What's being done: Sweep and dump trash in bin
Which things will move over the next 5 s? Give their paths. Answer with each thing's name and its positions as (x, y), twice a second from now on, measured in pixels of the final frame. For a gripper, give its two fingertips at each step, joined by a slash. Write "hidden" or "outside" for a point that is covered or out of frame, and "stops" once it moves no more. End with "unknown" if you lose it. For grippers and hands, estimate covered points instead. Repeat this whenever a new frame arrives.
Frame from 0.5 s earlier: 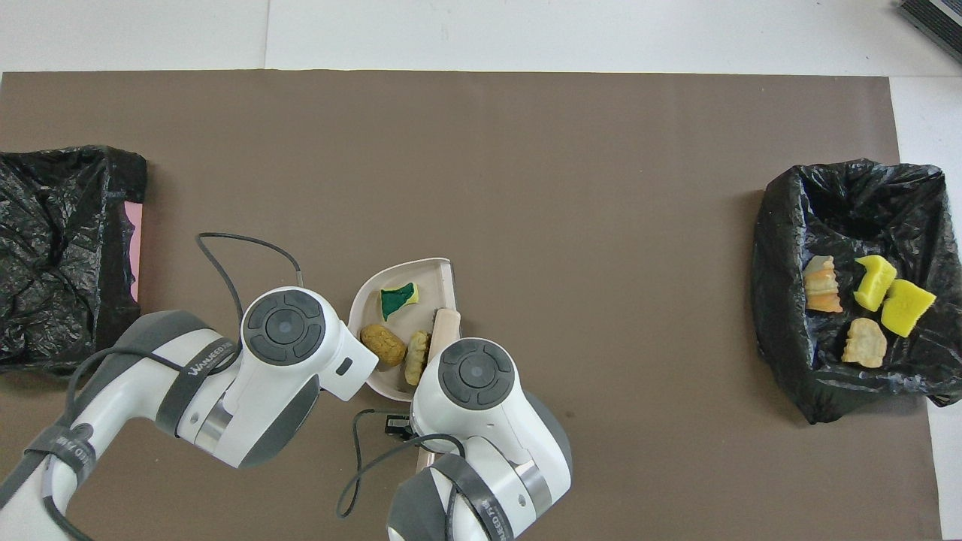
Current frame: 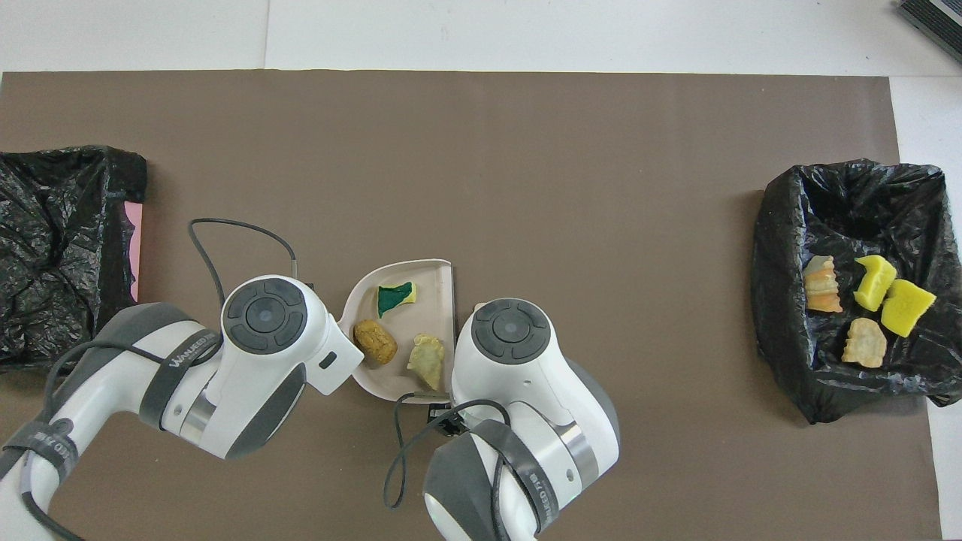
beige dustpan: (382, 332) (272, 295) (162, 258) (42, 233) hidden hidden hidden hidden hidden hidden (69, 207)
green and yellow sponge piece: (395, 298) (281, 261) (167, 224) hidden hidden hidden hidden (10, 251) (15, 252) hidden hidden
brown potato-like piece: (374, 341) (266, 310) (157, 279) hidden hidden hidden hidden (2, 332) stops
pale striped pastry piece: (427, 359) (320, 323) (214, 287) (68, 268) hidden (18, 290) (33, 285) (45, 281) stops
robot's left gripper: (312, 342)/(312, 323) (246, 311)/(246, 292) (87, 292)/(81, 271) outside outside outside outside outside outside outside (6, 275)/outside
robot's right gripper: (486, 438)/(470, 436) (508, 442)/(492, 441) (464, 488)/(448, 489) (463, 491)/(437, 492) (488, 455)/(424, 454) (564, 398)/(489, 394) (684, 312)/(605, 322) (800, 259)/(719, 276) (874, 247)/(791, 254) (925, 241)/(840, 240) (956, 239)/(870, 234)

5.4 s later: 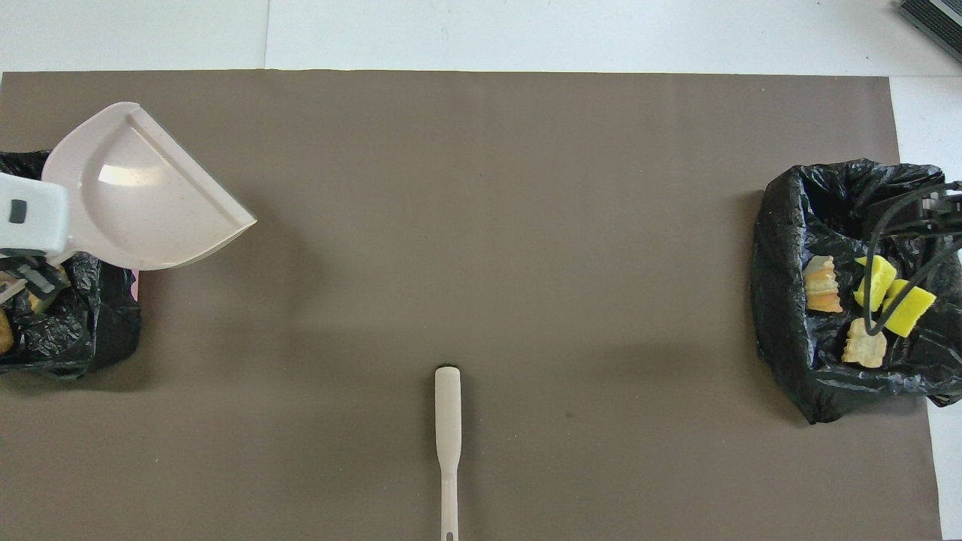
beige dustpan: (125, 197) (340, 221) (414, 217) (427, 206) (443, 204) (451, 228) stops
robot's left gripper: (149, 274)/(129, 262) (334, 297)/(314, 292) (423, 280)/(403, 281) (451, 261)/(432, 262) (459, 280)/(441, 280) (469, 283)/(429, 282) (432, 245)/(369, 244) (297, 222)/(222, 214) (149, 233)/(64, 221) (114, 248)/(27, 239) (104, 253)/(16, 244)

